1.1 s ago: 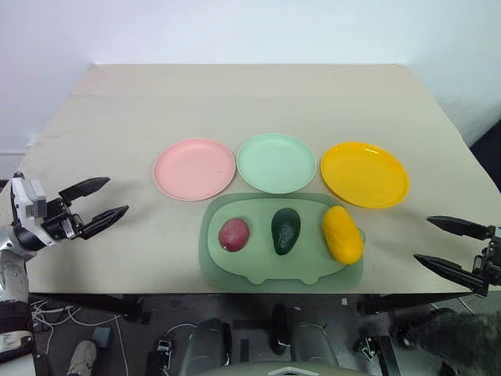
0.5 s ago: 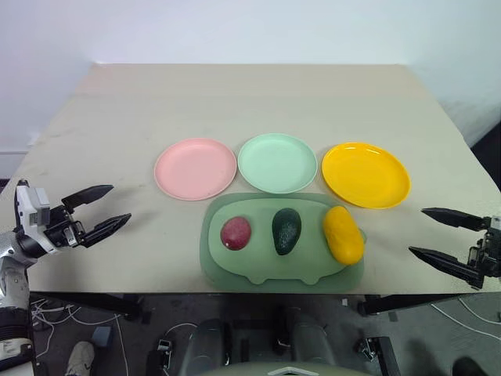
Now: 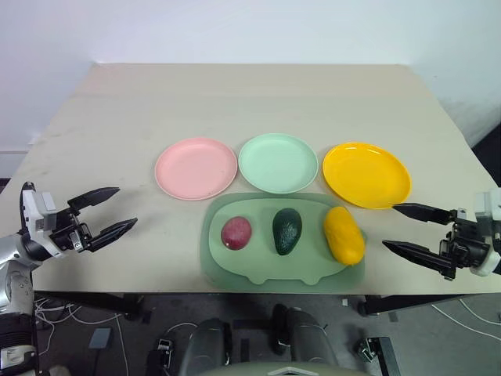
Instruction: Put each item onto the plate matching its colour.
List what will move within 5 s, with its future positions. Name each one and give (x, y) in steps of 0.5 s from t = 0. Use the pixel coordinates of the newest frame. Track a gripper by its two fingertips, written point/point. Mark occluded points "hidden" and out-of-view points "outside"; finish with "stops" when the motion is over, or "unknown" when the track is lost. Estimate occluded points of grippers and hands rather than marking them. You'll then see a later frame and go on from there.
yellow mango: (344, 235) (344, 235) (343, 235) (345, 223) (360, 172) (366, 167) (363, 167) stops
dark green avocado: (287, 230) (287, 230) (287, 230) (286, 230) (283, 230) (283, 230) (283, 230) (283, 230) (282, 210) (280, 185) (278, 161)
left gripper: (120, 189)/(138, 219) (128, 193)/(146, 224) (135, 198)/(153, 228) (141, 196)/(158, 225) (144, 192)/(162, 222) (144, 193)/(163, 222) (146, 193)/(165, 222) (148, 193)/(167, 222) (151, 193)/(169, 222) (154, 191)/(173, 220) (157, 190)/(176, 219)
right gripper: (392, 206)/(382, 241) (368, 210)/(351, 237) (349, 216)/(327, 236) (349, 209)/(325, 226) (368, 161)/(342, 174) (371, 157)/(346, 167) (334, 180)/(310, 191) (297, 202)/(274, 215) (291, 189)/(269, 201) (286, 168)/(266, 178) (280, 147)/(262, 155)

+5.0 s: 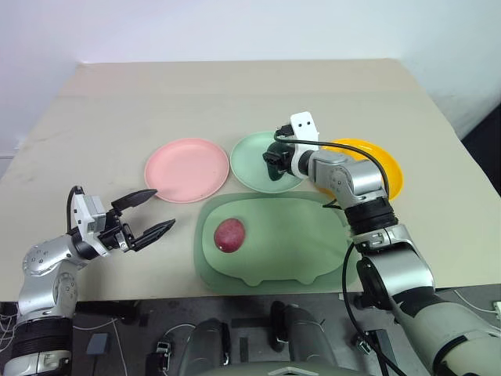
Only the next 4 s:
dark green avocado: (278, 161) (288, 162) (281, 159) (285, 160) (287, 161) stops
reddish-purple passion fruit: (229, 235) (233, 236) (231, 234) (233, 234) (235, 233) (236, 230) (236, 226) (214, 192) (196, 168)
left gripper: (157, 190)/(176, 219) (159, 193)/(176, 224) (165, 197)/(179, 231) (177, 204)/(191, 238) (218, 204)/(235, 235) (237, 206)/(256, 233) (243, 209)/(259, 231) (214, 175)/(235, 192) (193, 148)/(216, 161)
right gripper: (280, 147)/(262, 155) (339, 142)/(313, 158) (383, 193)/(369, 226) (394, 202)/(387, 242) (379, 204)/(372, 243) (371, 206)/(361, 244) (370, 205)/(359, 241) (367, 202)/(355, 237) (363, 199)/(350, 233)

